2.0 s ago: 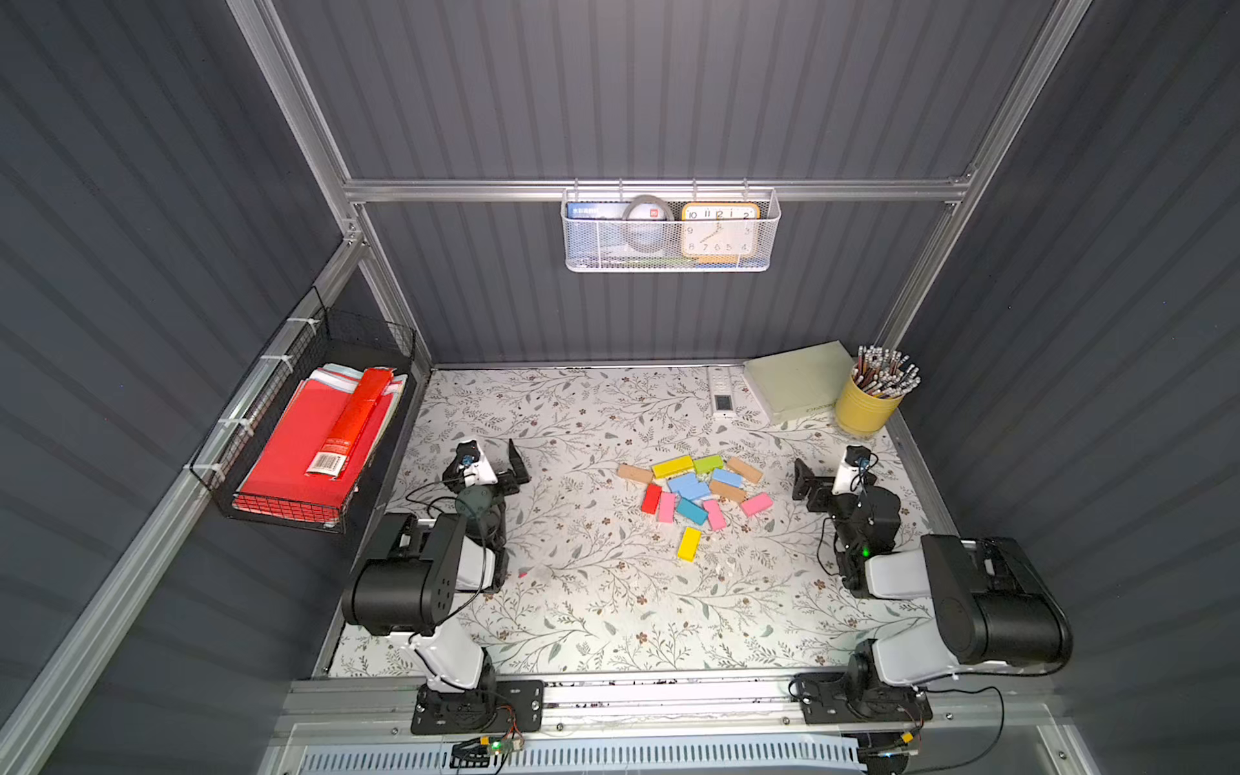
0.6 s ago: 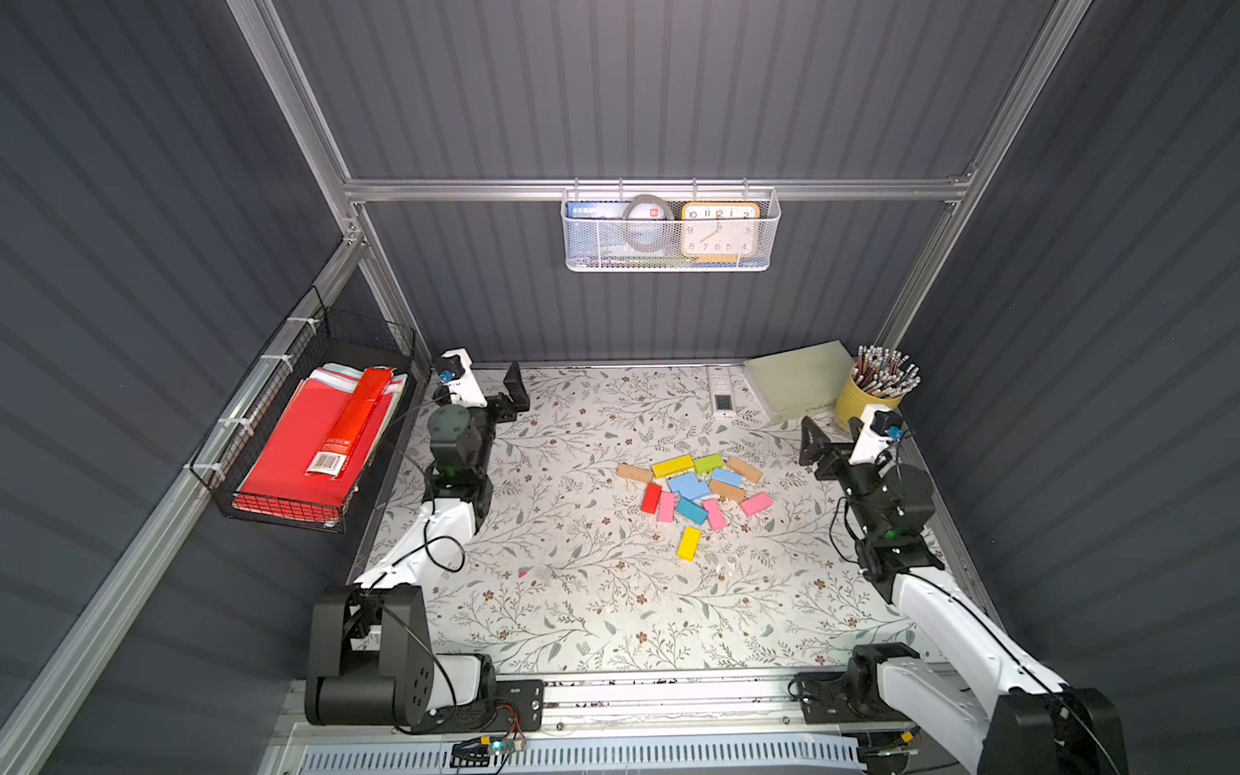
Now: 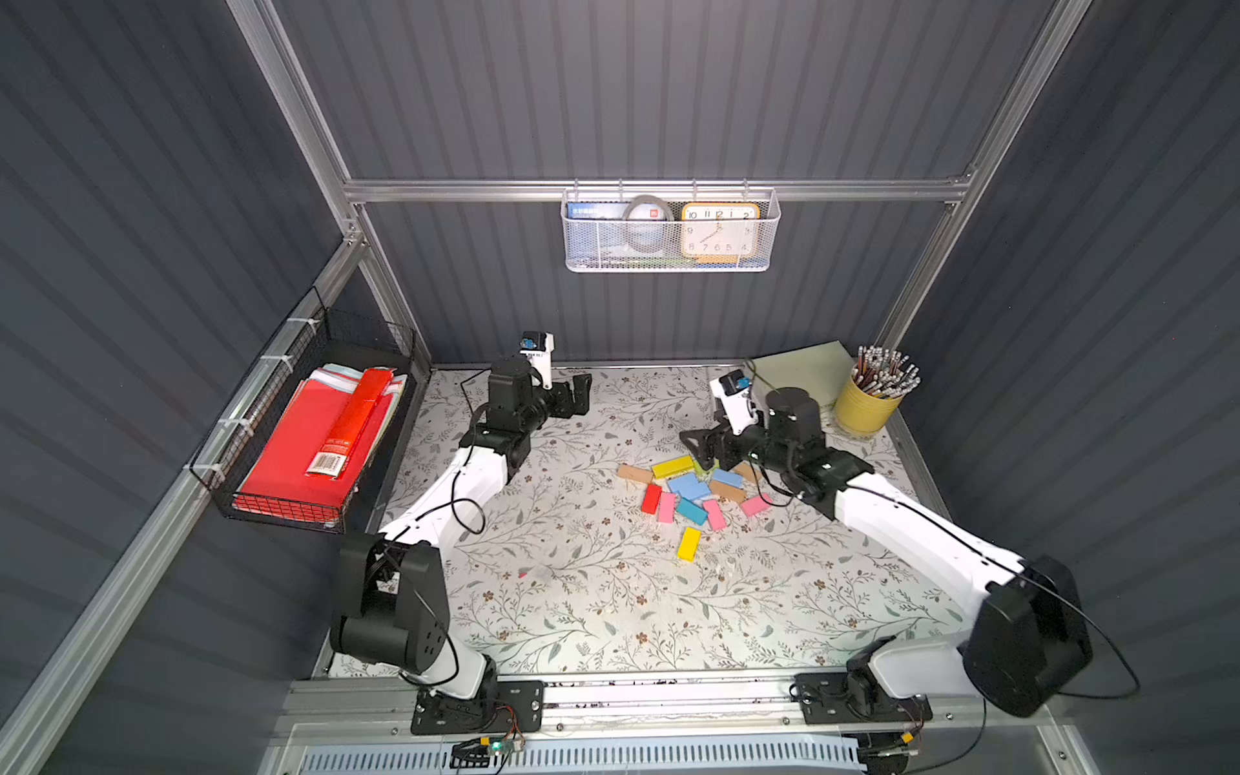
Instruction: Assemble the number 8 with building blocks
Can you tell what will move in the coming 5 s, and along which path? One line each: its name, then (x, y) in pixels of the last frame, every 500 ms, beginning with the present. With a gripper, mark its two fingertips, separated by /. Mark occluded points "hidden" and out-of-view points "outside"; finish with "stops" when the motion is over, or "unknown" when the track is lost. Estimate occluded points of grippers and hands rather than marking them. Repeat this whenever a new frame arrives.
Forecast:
tan wooden block: (634, 473) (634, 473) (634, 473) (634, 473) (634, 473) (635, 474) (635, 474) (621, 470) (598, 465) stops
robot's left gripper: (546, 375)/(590, 378) (602, 371)/(633, 402) (634, 422)/(640, 455) (640, 446)/(643, 478) (636, 462)/(638, 493) (635, 467)/(637, 494) (637, 471)/(638, 483) (619, 464)/(620, 474) (598, 458)/(600, 475) (598, 409)/(611, 445) (599, 393)/(635, 406)
robot's right gripper: (679, 437)/(712, 416) (695, 435)/(728, 423) (726, 452)/(759, 448) (731, 465)/(764, 462) (732, 470)/(764, 467) (732, 471)/(765, 468) (733, 478)/(766, 475) (731, 480)/(763, 477) (727, 484)/(758, 482) (727, 484)/(758, 481) (731, 473)/(766, 473)

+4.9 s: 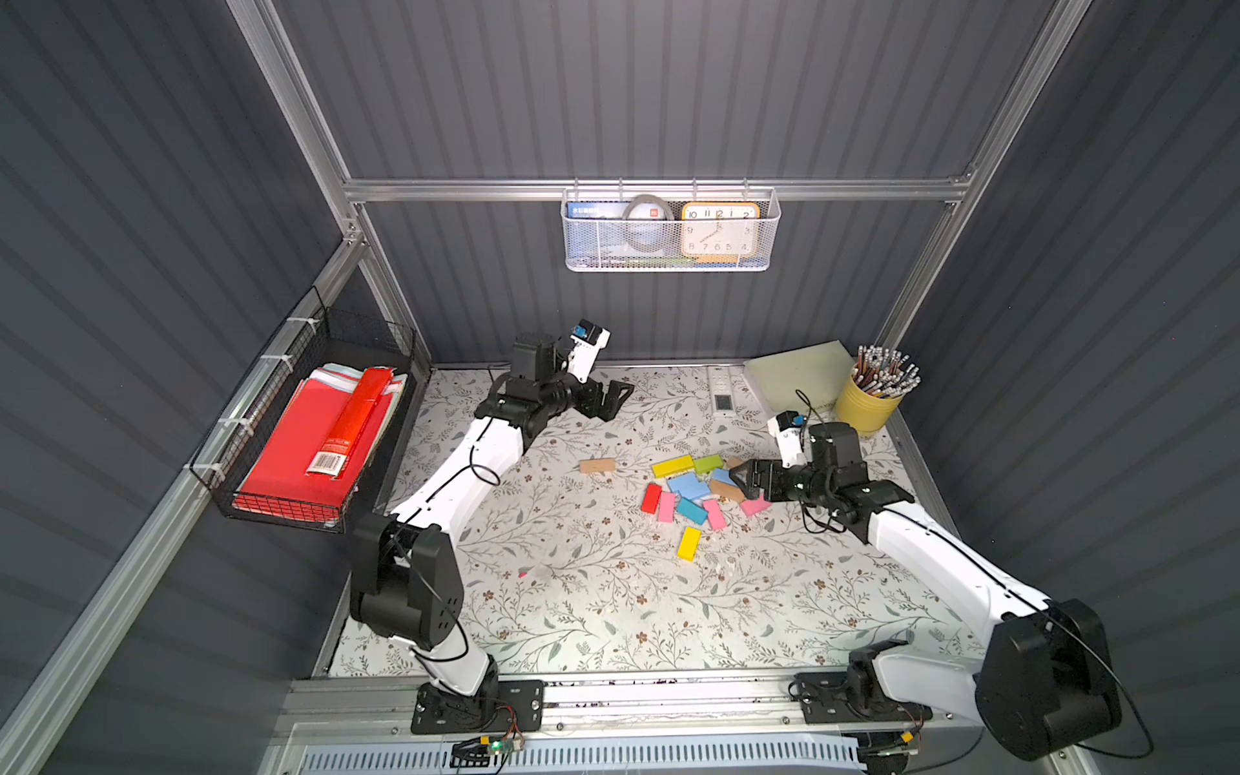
robot's left gripper: (597, 370)/(634, 391) (612, 419)/(649, 418) (641, 482)/(674, 483) (638, 501)/(665, 505) (638, 504)/(660, 509) (633, 499)/(653, 503) (638, 500)/(654, 504) (634, 497)/(647, 499) (583, 488)/(596, 487) (575, 503)/(589, 503) (576, 495)/(589, 494)
robot's right gripper: (731, 474)/(764, 473) (735, 475)/(770, 476) (741, 478)/(777, 478) (739, 484)/(776, 485) (739, 487)/(776, 489) (738, 488)/(774, 489) stops

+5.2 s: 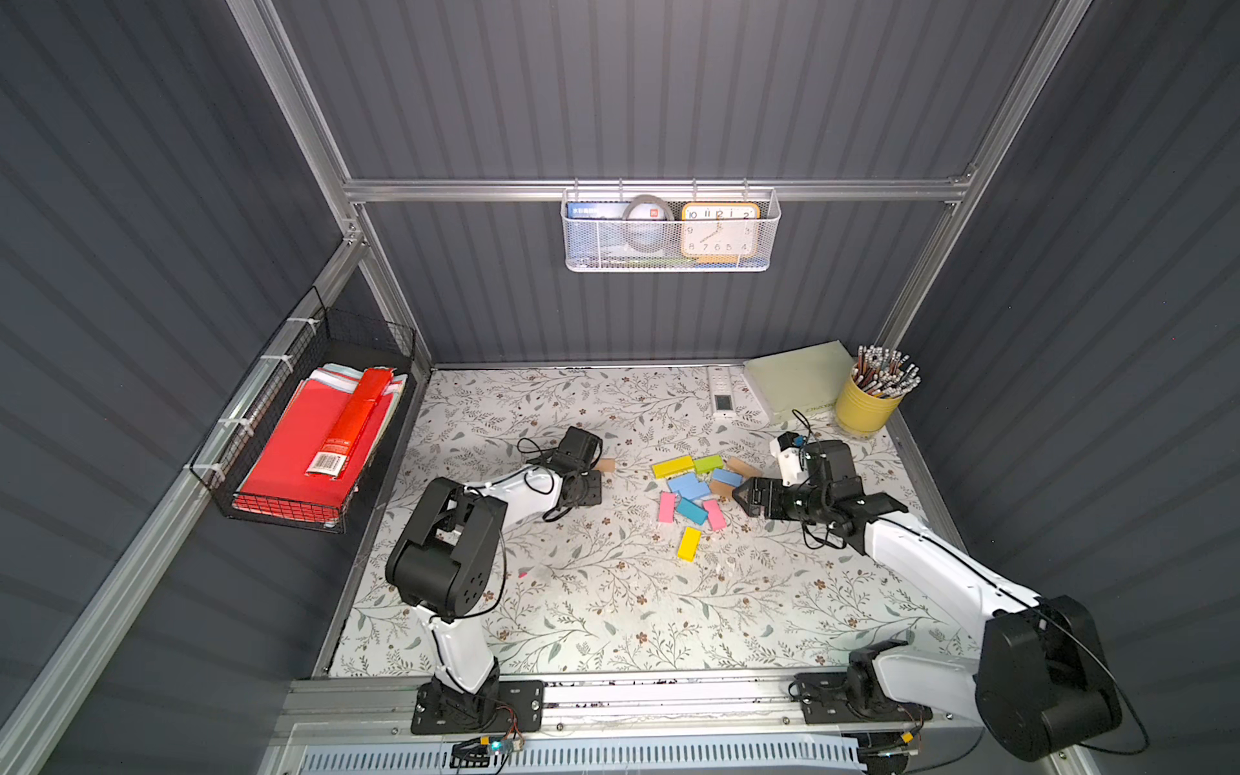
robot's left gripper: (577, 491)/(589, 491) (571, 491)/(596, 490) (550, 456)/(594, 450) (498, 446)/(542, 434) (499, 448)/(543, 438) (500, 447)/(544, 437) (502, 452)/(546, 442) (522, 440)/(567, 435) (536, 436)/(581, 437) stops
robot's right gripper: (734, 494)/(769, 497) (734, 494)/(769, 497) (661, 473)/(698, 464) (610, 469)/(647, 455) (607, 476)/(642, 460) (609, 473)/(645, 457) (608, 472)/(644, 456) (641, 433)/(680, 429) (662, 481)/(693, 489) (648, 491)/(673, 499) (657, 498)/(679, 505)

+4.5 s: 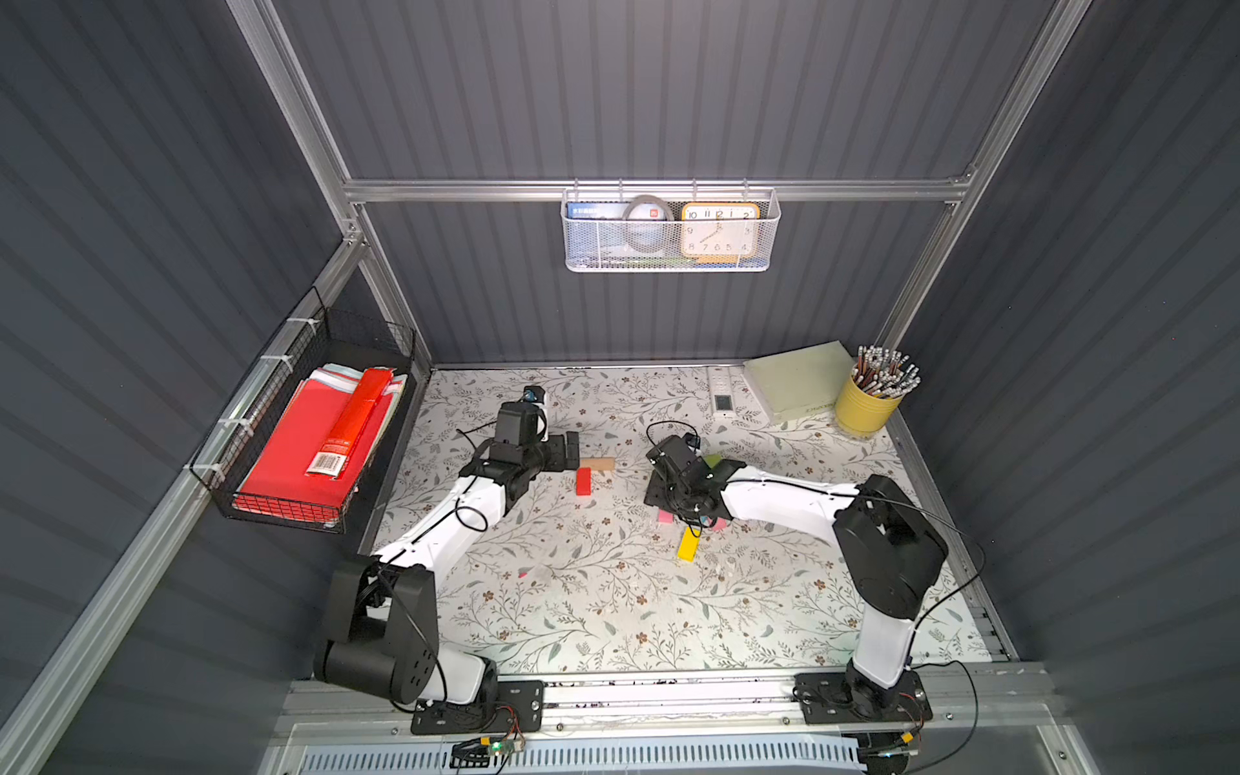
pink block: (666, 508) hidden hidden hidden hidden (612, 484) stops
robot's left gripper: (533, 440)/(578, 441) (532, 440)/(578, 441) (532, 440)/(577, 441) (532, 440)/(577, 441) (531, 441)/(576, 442) (530, 441)/(576, 442) (530, 441)/(576, 443) (530, 441)/(576, 443) (527, 436)/(574, 437) (550, 431)/(595, 437) (647, 433)/(684, 453)
robot's right gripper: (648, 491)/(673, 499) (657, 498)/(679, 505) (659, 502)/(673, 505) (619, 483)/(633, 485) (610, 484)/(624, 484) (606, 481)/(620, 482) (605, 480)/(618, 481) (600, 479)/(620, 481) (600, 444)/(632, 446) (681, 452)/(715, 453) (720, 469)/(754, 473)

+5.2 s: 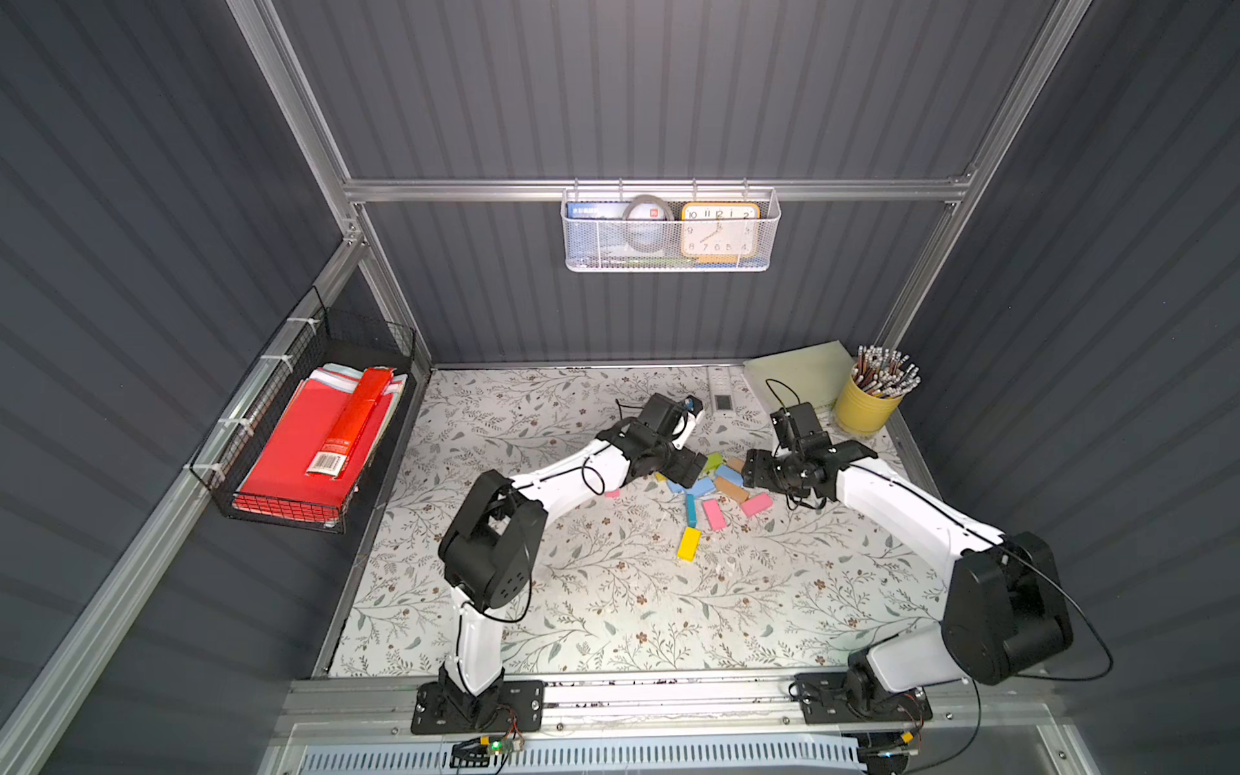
robot's left gripper: (667, 444)/(701, 466) (661, 452)/(690, 471) (662, 456)/(687, 474) (672, 465)/(691, 481) (677, 476)/(690, 487) (678, 474)/(692, 486) (677, 479)/(690, 491) (682, 483)/(691, 491) (656, 480)/(665, 490) (631, 506)/(640, 516) (629, 509)/(644, 527)
robot's right gripper: (742, 473)/(776, 480) (742, 483)/(775, 490) (741, 483)/(773, 490) (742, 487)/(774, 494) (741, 487)/(773, 494) (742, 491)/(773, 497) (741, 490)/(773, 497) (740, 490)/(772, 497) (734, 484)/(765, 487) (715, 479)/(744, 480) (707, 483)/(737, 479)

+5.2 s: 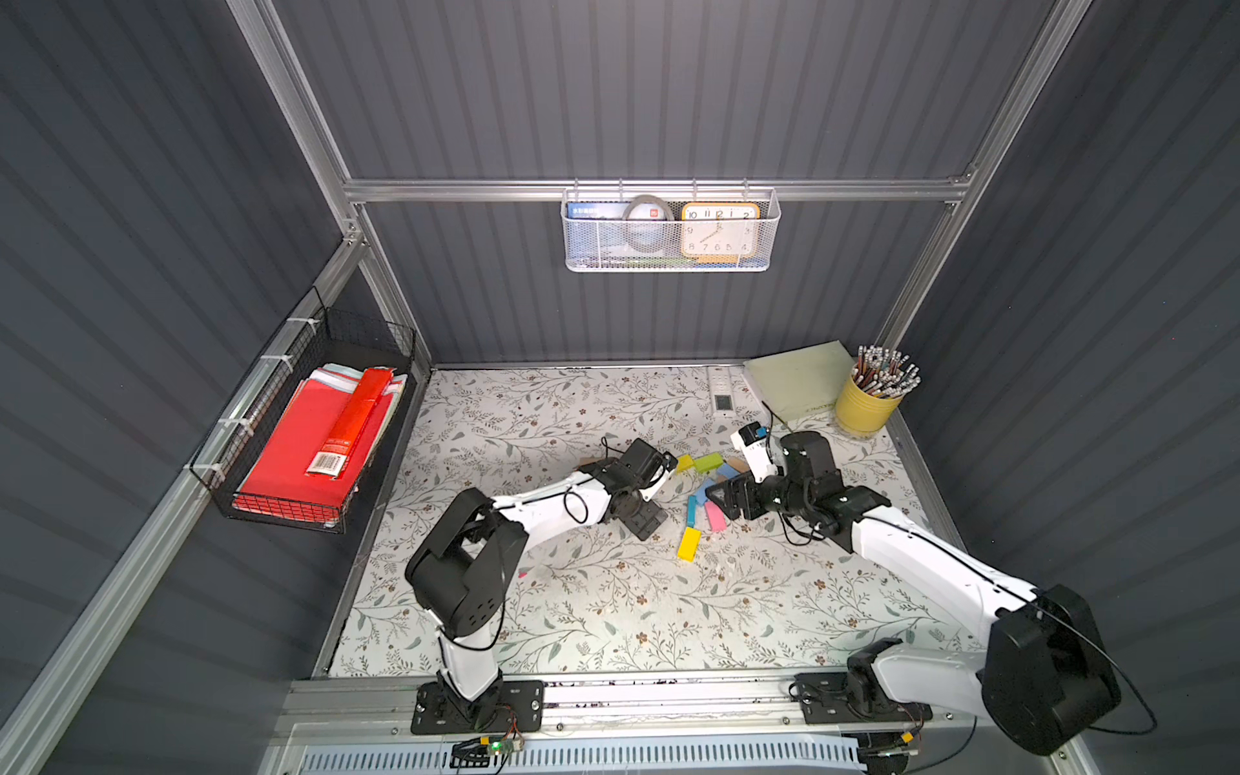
light blue block: hidden (637, 515) (637, 516) (636, 517) (625, 520) (612, 520) (598, 512) stops
robot's left gripper: (625, 492)/(654, 522) (557, 391)/(606, 401) (523, 400)/(572, 402) (524, 405)/(573, 407) (524, 407)/(573, 409) stops
robot's right gripper: (706, 493)/(733, 481) (656, 528)/(657, 492) (646, 535)/(641, 504) (641, 531)/(636, 500) (638, 528)/(636, 514) (613, 531)/(611, 517) (603, 521)/(602, 507) (597, 527)/(595, 501) (593, 518)/(592, 493) stops

